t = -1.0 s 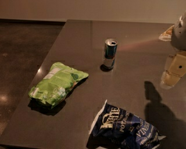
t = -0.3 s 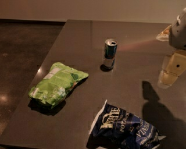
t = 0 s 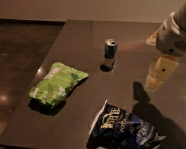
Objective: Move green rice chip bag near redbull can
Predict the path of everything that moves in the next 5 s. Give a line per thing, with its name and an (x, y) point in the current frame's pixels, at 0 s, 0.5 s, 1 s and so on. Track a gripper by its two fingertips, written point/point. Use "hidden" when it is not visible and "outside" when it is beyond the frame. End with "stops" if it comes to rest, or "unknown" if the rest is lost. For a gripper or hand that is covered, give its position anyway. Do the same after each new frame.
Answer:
green rice chip bag: (57, 84) (57, 84) (57, 84) (57, 84) (57, 84) (57, 84) (57, 84) (57, 84) (57, 84) (56, 84) (62, 81)
robot gripper: (149, 90)/(147, 42) (121, 99)/(129, 52) (95, 102)/(109, 59) (82, 106)/(97, 64) (68, 110)/(84, 69) (56, 112)/(72, 73) (45, 113)/(62, 73) (39, 114)/(56, 73) (34, 114)/(50, 77) (43, 108)/(51, 88) (50, 103)/(56, 89)

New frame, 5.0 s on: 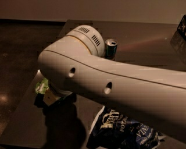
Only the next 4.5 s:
green rice chip bag: (62, 81) (72, 79) (76, 78) (81, 79) (88, 77) (96, 75) (104, 75) (109, 74) (113, 73) (115, 70)
Red Bull can: (110, 54) hidden hidden hidden (110, 54) (111, 54) (112, 52) (113, 50) (115, 49) (115, 47)
robot gripper: (50, 103)/(56, 89) (62, 99)/(67, 86) (70, 96)/(75, 83) (76, 95)/(82, 83) (85, 93)/(90, 80) (94, 89)/(99, 78) (103, 88)/(107, 76) (108, 87)/(112, 75) (112, 85)/(117, 74) (114, 83)/(118, 72)

